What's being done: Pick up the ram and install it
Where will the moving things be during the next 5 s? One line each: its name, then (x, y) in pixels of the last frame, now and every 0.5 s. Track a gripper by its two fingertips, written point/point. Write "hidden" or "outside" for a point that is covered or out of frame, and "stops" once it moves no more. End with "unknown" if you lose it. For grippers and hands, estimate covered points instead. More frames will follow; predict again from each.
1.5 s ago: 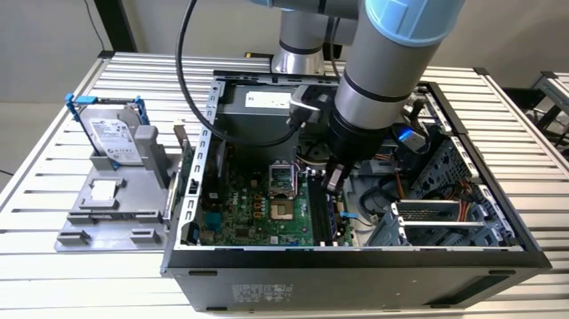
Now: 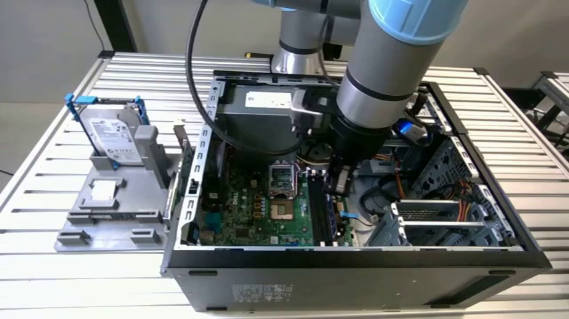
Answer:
gripper: (329, 191)/(329, 191) (329, 191)/(329, 191) (329, 191)/(329, 191) (330, 192)/(330, 192) (331, 192)/(331, 192) (333, 192)/(333, 192) (333, 192)/(333, 192) (333, 194)/(333, 194) (332, 197)/(332, 197) (331, 200)/(331, 200) (330, 203)/(330, 203)

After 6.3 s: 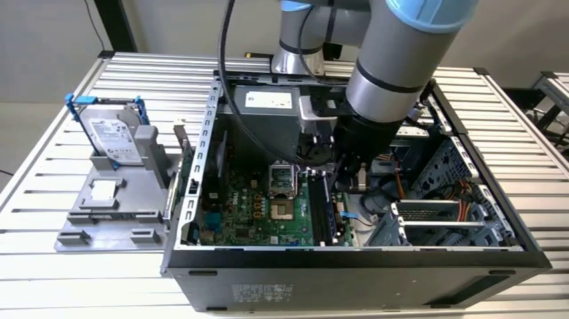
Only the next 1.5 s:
gripper: (335, 189)/(335, 189) (338, 181)/(338, 181) (341, 172)/(341, 172) (342, 170)/(342, 170)

